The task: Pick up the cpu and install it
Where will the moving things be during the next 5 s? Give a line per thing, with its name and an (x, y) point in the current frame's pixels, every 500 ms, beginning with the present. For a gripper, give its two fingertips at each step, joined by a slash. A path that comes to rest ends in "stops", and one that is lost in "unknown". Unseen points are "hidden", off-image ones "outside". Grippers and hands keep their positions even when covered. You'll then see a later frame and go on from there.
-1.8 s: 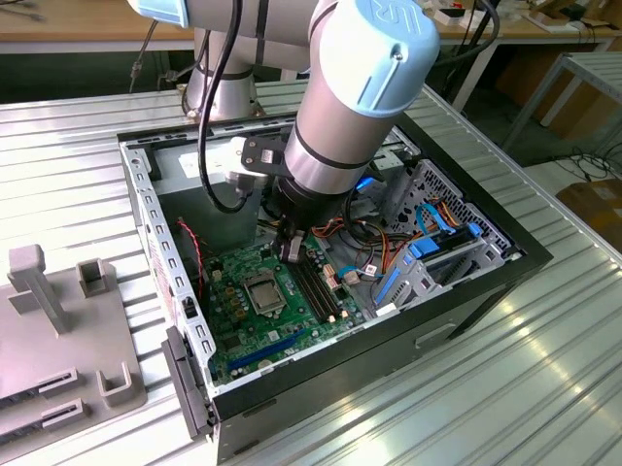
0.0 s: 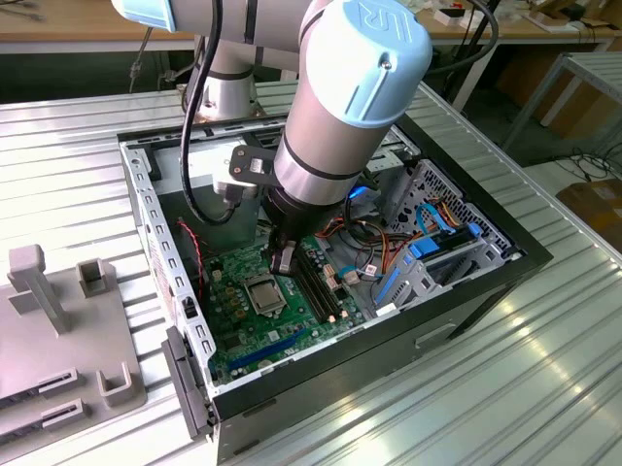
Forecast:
gripper: (274, 256)/(274, 257) (274, 256)/(274, 257) (276, 256)/(276, 256) (281, 254)/(281, 254) (284, 252)/(284, 253) (284, 252)/(284, 253) (284, 252)/(284, 253) (285, 252)/(284, 252) (286, 252)/(286, 252) (286, 251)/(286, 251) (280, 239)/(280, 240)

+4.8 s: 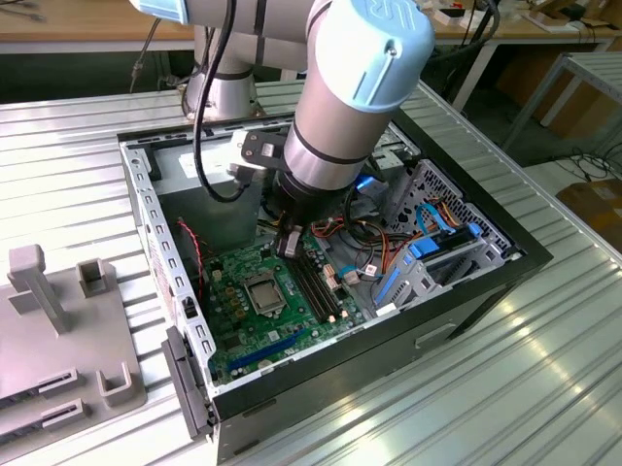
gripper: (282, 243)/(282, 244) (278, 235)/(278, 235) (278, 233)/(278, 233) (281, 232)/(281, 232) (280, 229)/(280, 230) (278, 229)/(278, 230) (277, 229)/(277, 229) (278, 227)/(278, 227) (277, 226)/(277, 227) (274, 228)/(275, 228) (272, 233)/(272, 233)

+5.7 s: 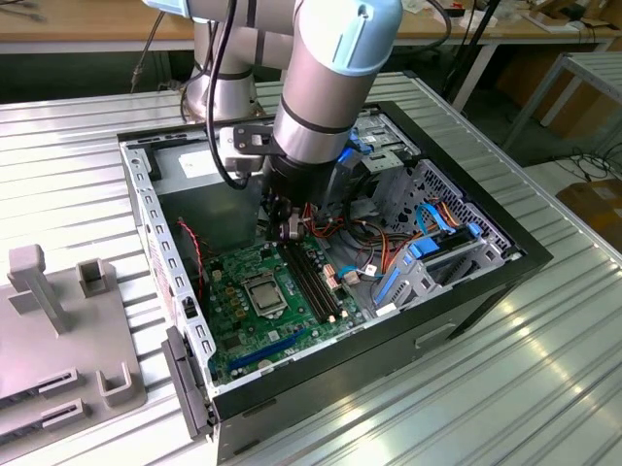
gripper: (273, 237)/(273, 237) (274, 240)/(274, 240) (275, 243)/(275, 243) (277, 247)/(277, 247) (280, 254)/(280, 254) stops

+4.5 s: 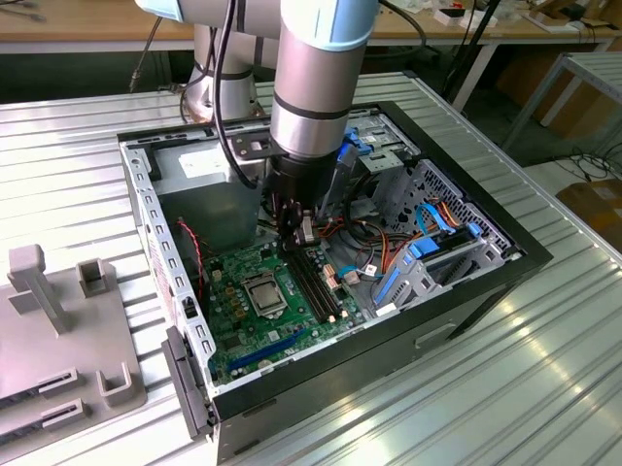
gripper: (285, 254)/(285, 255) (284, 253)/(284, 254) (281, 255)/(282, 255) (283, 256)/(283, 257) (284, 258)/(284, 258) (283, 261)/(283, 261) (283, 261)/(283, 262) (284, 263)/(284, 264) (286, 266)/(286, 266) (287, 269)/(288, 269) (289, 273)/(290, 273)

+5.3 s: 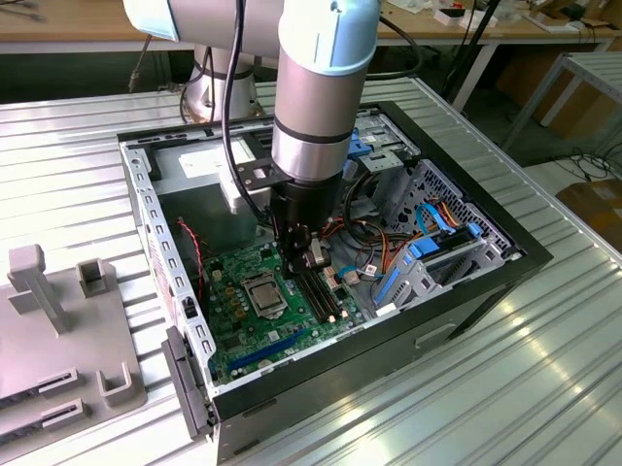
gripper: (290, 275)/(291, 275) (290, 276)/(290, 276) (291, 278)/(291, 278) (292, 282)/(292, 282) (292, 283)/(292, 284) (291, 285)/(291, 285) (291, 286)/(291, 287) (291, 288)/(291, 288) (292, 290)/(292, 291) stops

